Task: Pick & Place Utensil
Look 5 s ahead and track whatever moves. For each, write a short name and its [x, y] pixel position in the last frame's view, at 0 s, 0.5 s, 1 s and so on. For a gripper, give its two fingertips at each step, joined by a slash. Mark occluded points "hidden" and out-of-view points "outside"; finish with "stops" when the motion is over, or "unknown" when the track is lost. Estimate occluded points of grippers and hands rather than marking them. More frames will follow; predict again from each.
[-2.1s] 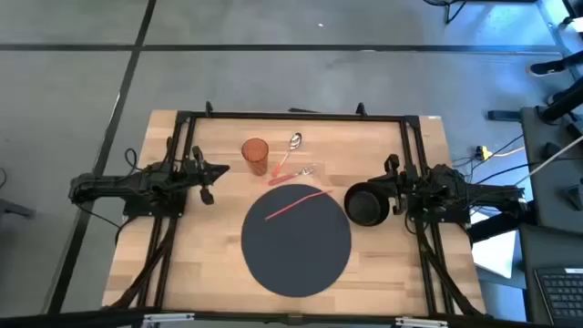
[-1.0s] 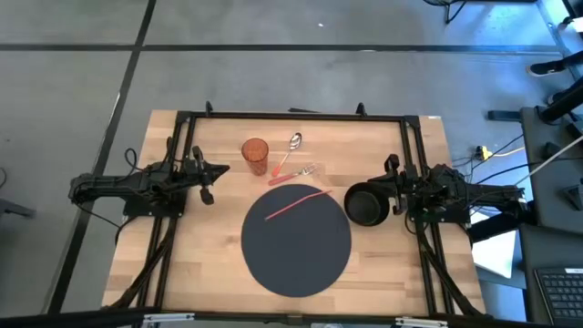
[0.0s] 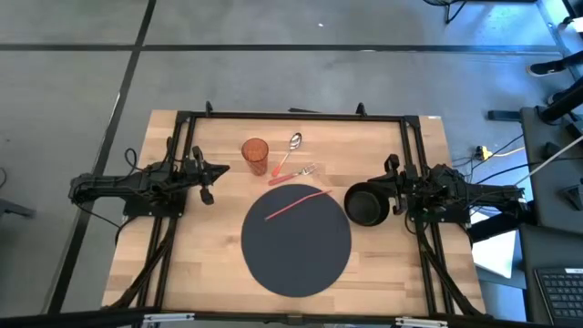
robot's left gripper: [230, 167]/[230, 167] [230, 167]/[230, 167] [230, 167]/[230, 167] [230, 167]/[230, 167] [230, 167]/[230, 167] [230, 167]/[230, 167] [230, 167]/[230, 167] [230, 167]/[230, 167] [229, 167]/[229, 167] [216, 143]/[216, 143] [209, 134]/[209, 134]
robot's right gripper: [368, 183]/[368, 181] [368, 183]/[368, 181] [368, 183]/[368, 181] [368, 183]/[368, 181] [368, 183]/[368, 181] [368, 183]/[368, 181] [368, 183]/[368, 181] [368, 183]/[368, 181] [369, 182]/[369, 181] [378, 161]/[378, 160] [375, 148]/[375, 148]

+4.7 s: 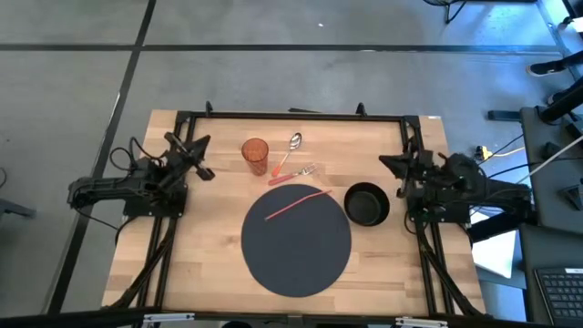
robot's left gripper: [210, 136]/[210, 136] [214, 139]/[214, 139] [210, 135]/[210, 135] [216, 141]/[216, 141] [221, 148]/[221, 148] [222, 149]/[222, 149] stops
robot's right gripper: [377, 157]/[377, 157] [365, 144]/[365, 144] [342, 135]/[342, 134] [337, 136]/[337, 136] [355, 137]/[355, 137] [362, 158]/[363, 152] [369, 177]/[369, 169] [369, 186]/[369, 177] [364, 190]/[364, 181] [362, 187]/[362, 182] [358, 184]/[358, 184]

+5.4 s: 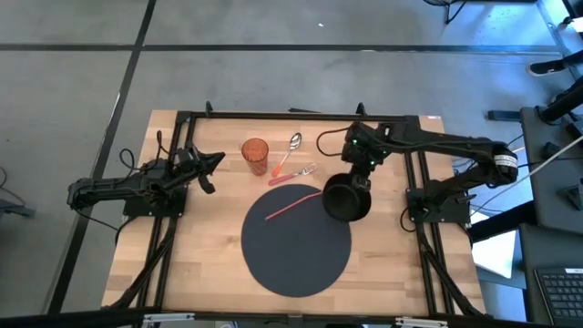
black bowl: [346, 198] [324, 221] [304, 238] [296, 241] stops
robot's right gripper: [348, 175]/[348, 175] [314, 197]/[314, 197] [295, 219]/[295, 218] [289, 217]/[289, 217] [289, 216]/[289, 216] [288, 219]/[286, 210] [293, 193]/[290, 186] [371, 171]/[370, 170] [386, 186]/[386, 186] [384, 192]/[384, 192] [377, 186]/[377, 186]

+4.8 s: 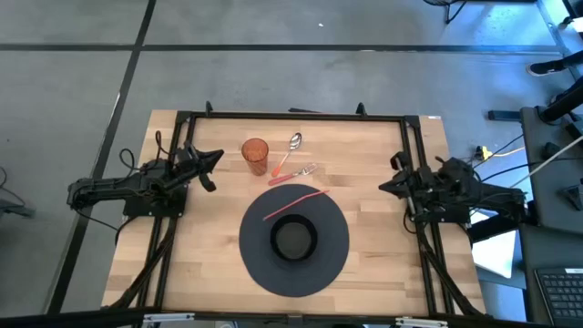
robot's left gripper: [224, 151]/[224, 151] [223, 151]/[224, 151] [224, 151]/[224, 151] [222, 150]/[222, 150] [210, 136]/[210, 136] [221, 115]/[221, 115] [244, 111]/[245, 112] [258, 134]/[258, 135] [267, 147]/[270, 158] [257, 154]/[258, 168] [256, 155]/[257, 169]

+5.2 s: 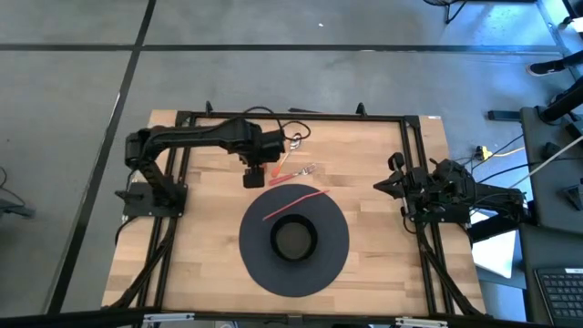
translucent orange cup: [255, 156] [255, 156] [255, 156] hidden [262, 138] [259, 144] [288, 157] [319, 180] [329, 199] hidden hidden
robot's left gripper: [258, 156]/[258, 170] [258, 157]/[259, 169] [258, 161]/[258, 162] [258, 150]/[258, 150] [253, 150]/[253, 150] [249, 152]/[249, 152] [284, 166]/[284, 166] [313, 188]/[313, 188] [318, 207]/[318, 207] [318, 213]/[318, 213] [319, 214]/[318, 214]

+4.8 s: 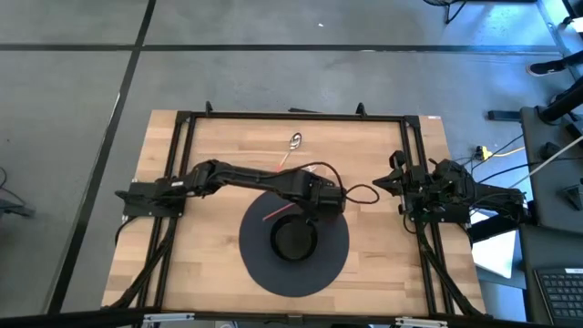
robot's left gripper: [319, 213]/[319, 213] [319, 213]/[318, 214] [322, 210]/[319, 214] [326, 206]/[321, 213] [323, 198]/[318, 206] [280, 175]/[280, 176] [247, 150]/[247, 150] [219, 135]/[220, 135] [224, 134]/[224, 135] stops

